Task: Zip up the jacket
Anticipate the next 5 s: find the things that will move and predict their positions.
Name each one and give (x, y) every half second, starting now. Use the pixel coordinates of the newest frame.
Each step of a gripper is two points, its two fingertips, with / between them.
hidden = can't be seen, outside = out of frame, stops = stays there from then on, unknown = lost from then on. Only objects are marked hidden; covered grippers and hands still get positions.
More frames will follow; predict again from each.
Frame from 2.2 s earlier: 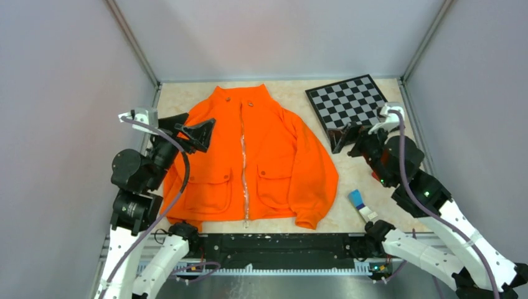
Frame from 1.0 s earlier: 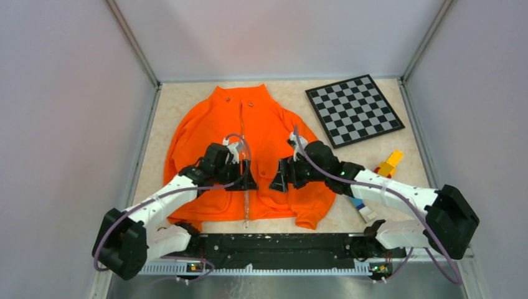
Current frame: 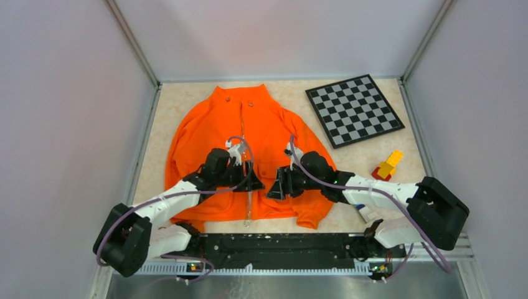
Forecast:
robot's left gripper: (255, 187)/(264, 186) (257, 190)/(266, 189) (244, 186)/(260, 185) (253, 198)/(257, 197) (259, 194)/(259, 194) (261, 187)/(261, 187) (262, 186)/(262, 186) (252, 180)/(265, 177) (241, 188)/(256, 186) (235, 201)/(248, 199) (232, 206)/(246, 205)
robot's right gripper: (267, 196)/(277, 192) (266, 196)/(276, 193) (267, 197)/(276, 194) (264, 198)/(272, 196) (261, 204)/(269, 201) (260, 201)/(265, 199) (259, 197)/(261, 196) (260, 205)/(260, 205) (265, 200)/(265, 200) (263, 197)/(263, 197) (263, 195)/(263, 195)

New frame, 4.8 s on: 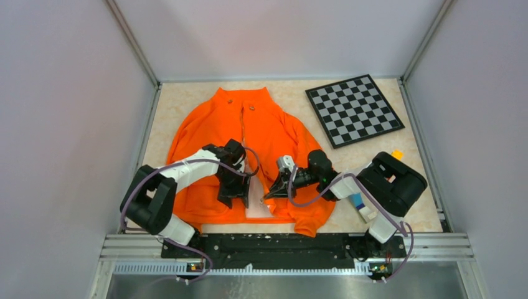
orange jacket: (250, 164) (250, 164) (251, 161) (254, 150) stops
robot's left gripper: (233, 207)/(247, 206) (233, 204)/(244, 203) (240, 203)/(240, 203) (250, 176)/(252, 176) (251, 173)/(262, 171) (249, 184)/(263, 181) (248, 187)/(258, 186) (243, 181)/(252, 181) (246, 182)/(246, 182) (260, 185)/(260, 185) (270, 190)/(283, 186)
robot's right gripper: (264, 196)/(264, 196) (266, 191)/(266, 191) (281, 165)/(281, 165) (284, 149)/(284, 149) (286, 152)/(286, 152) (286, 150)/(286, 150) stops

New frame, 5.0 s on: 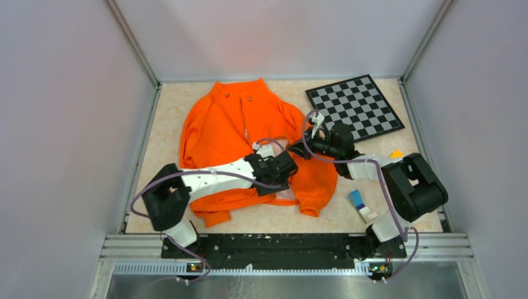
robot's left gripper: (267, 190)/(282, 186) (260, 183)/(276, 179) (261, 199)/(275, 190) (262, 204)/(271, 197) (262, 201)/(270, 194) (268, 191)/(268, 191) (262, 181)/(262, 181) (259, 186)/(260, 186) (260, 192)/(266, 190) (260, 199)/(270, 192) (265, 196)/(273, 189)
robot's right gripper: (287, 147)/(287, 147) (287, 148)/(287, 148) (287, 148)/(287, 148) (287, 148)/(287, 148) (287, 148)/(287, 148) (286, 151)/(286, 151) (278, 167)/(278, 167) stops

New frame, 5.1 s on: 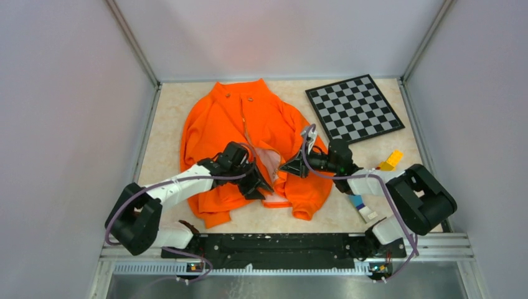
robot's left gripper: (266, 196)/(273, 190) (266, 196)/(271, 192) (266, 190)/(266, 190) (262, 179)/(262, 179) (255, 170)/(255, 170) (259, 172)/(259, 172) (262, 175)/(262, 175) (262, 176)/(262, 176) (262, 177)/(262, 177) (263, 181)/(263, 181) (263, 183)/(263, 183)
robot's right gripper: (279, 167)/(279, 167) (279, 167)/(279, 167) (279, 167)/(279, 167) (275, 170)/(275, 170) (273, 176)/(273, 176) (271, 179)/(271, 179) (271, 177)/(271, 177) (271, 175)/(271, 175) (271, 174)/(271, 174) (270, 172)/(270, 172) (268, 168)/(268, 168)

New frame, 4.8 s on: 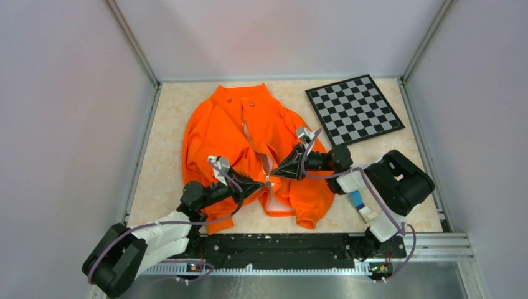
robot's left gripper: (264, 182)/(264, 182) (263, 184)/(263, 184) (262, 180)/(264, 183) (259, 176)/(263, 180) (260, 175)/(262, 175) (261, 177)/(261, 177) (262, 184)/(262, 184) (263, 192)/(263, 192) (263, 198)/(263, 198) stops
robot's right gripper: (270, 172)/(270, 172) (267, 169)/(267, 169) (267, 169)/(267, 169) (267, 170)/(267, 170) (267, 170)/(267, 170) (266, 169)/(266, 169) (268, 172)/(268, 172) (270, 182)/(270, 182) (277, 177)/(283, 171) (275, 213)/(279, 195) (271, 212)/(270, 198)

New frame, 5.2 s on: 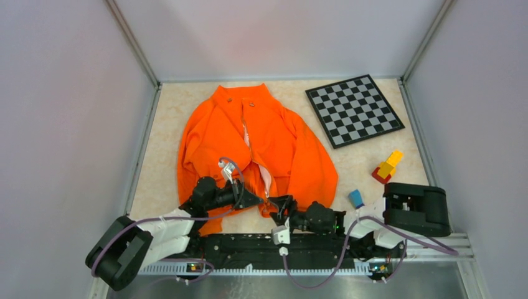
robot's right gripper: (269, 212)/(267, 199) (267, 207)/(266, 198) (266, 203)/(265, 198) (266, 204)/(265, 197) (265, 204)/(265, 199) (265, 202)/(265, 202) (265, 200)/(265, 200) (262, 186)/(262, 186) (255, 168)/(255, 168) (245, 136)/(245, 136) (239, 109)/(239, 109)

